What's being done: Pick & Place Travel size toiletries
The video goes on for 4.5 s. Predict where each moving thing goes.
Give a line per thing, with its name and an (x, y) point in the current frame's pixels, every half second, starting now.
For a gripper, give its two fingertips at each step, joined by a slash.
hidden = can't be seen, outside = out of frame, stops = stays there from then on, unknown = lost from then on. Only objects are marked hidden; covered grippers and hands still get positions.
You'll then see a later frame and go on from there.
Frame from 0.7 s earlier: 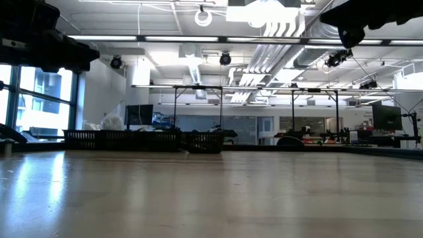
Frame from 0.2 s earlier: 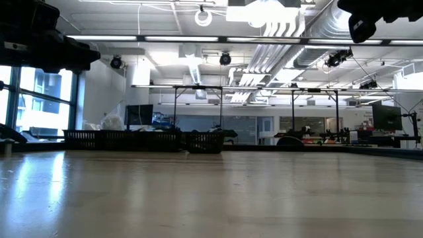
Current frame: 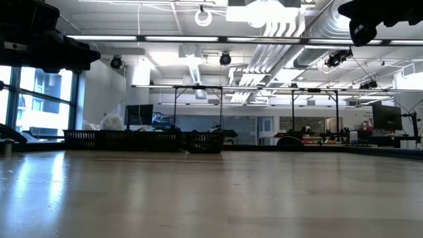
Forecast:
robot's right gripper: (339, 8)/(339, 9) (349, 12)/(349, 12) (352, 12)/(352, 12) (343, 29)/(343, 29) (333, 60)/(333, 60) stops

